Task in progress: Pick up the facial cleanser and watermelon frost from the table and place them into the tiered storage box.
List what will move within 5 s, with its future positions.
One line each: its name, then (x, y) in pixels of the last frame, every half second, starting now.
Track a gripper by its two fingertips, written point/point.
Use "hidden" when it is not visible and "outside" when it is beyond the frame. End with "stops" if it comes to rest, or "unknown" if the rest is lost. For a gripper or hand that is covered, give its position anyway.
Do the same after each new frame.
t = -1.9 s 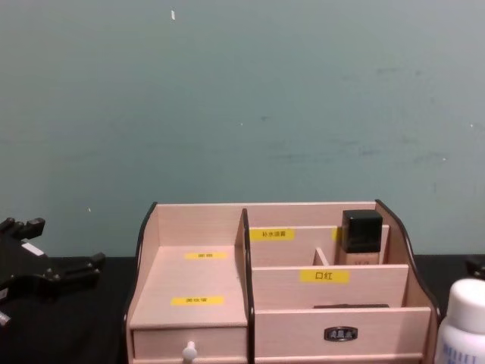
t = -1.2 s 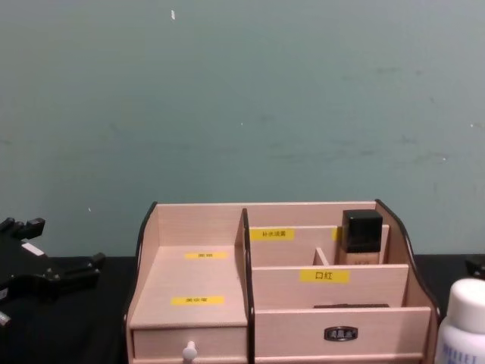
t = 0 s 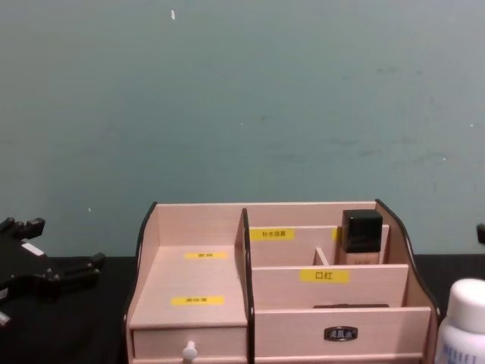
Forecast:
white spray bottle: (463, 341) (463, 341) (463, 341) (463, 341) (463, 341) (463, 341) (463, 341) (463, 341) (462, 342) (466, 341) (451, 308)
robot's right gripper: (483, 233)/outside outside outside outside outside outside outside/(471, 332) outside/(467, 333) (431, 361)/(460, 337) (434, 359)/(464, 336) (446, 332)/(476, 310)

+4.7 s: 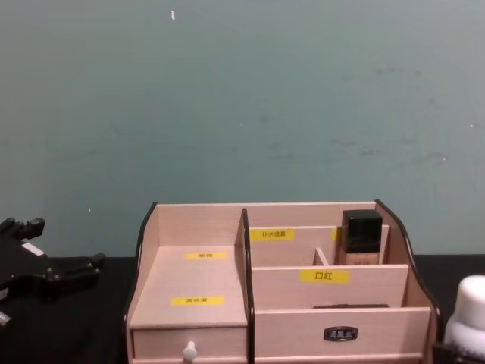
white spray bottle: (469, 339) (439, 287) (408, 236) (338, 195) (309, 186) (299, 187) (299, 199) (297, 221) (292, 237) (286, 241) (286, 241)
robot's right gripper: (441, 354)/(471, 332) (444, 312)/(474, 291) (379, 224)/(409, 206) (310, 181)/(340, 168) (277, 169)/(307, 157) (273, 174)/(303, 162) (274, 185)/(303, 174) (272, 209)/(301, 197) (270, 222)/(298, 209) (264, 223)/(308, 203) (279, 201)/(328, 177)

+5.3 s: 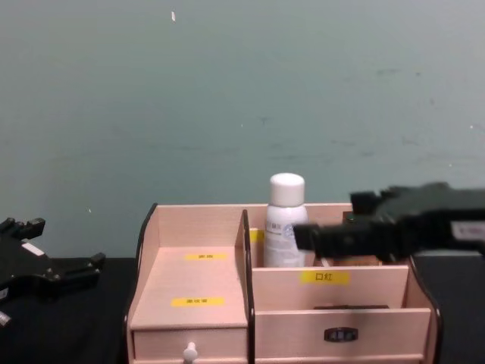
robot's right gripper: (304, 241)/(359, 207) outside/(427, 317) outside outside outside outside outside outside outside outside outside

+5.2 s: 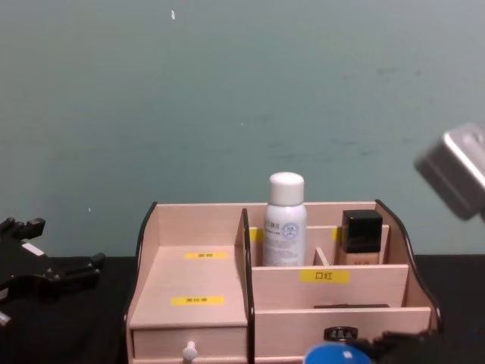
clear jar with blue lid: (337, 362) (272, 321) (208, 281) (200, 261) (203, 260) (202, 263) (199, 267) stops
robot's right gripper: outside/(353, 354) (232, 310)/(279, 272) (167, 269)/(214, 238) (172, 251)/(216, 224) (178, 248)/(220, 224) (177, 254)/(219, 230) (170, 258)/(227, 225) (192, 201)/(253, 169) (337, 113)/(404, 83) (480, 133)/outside outside

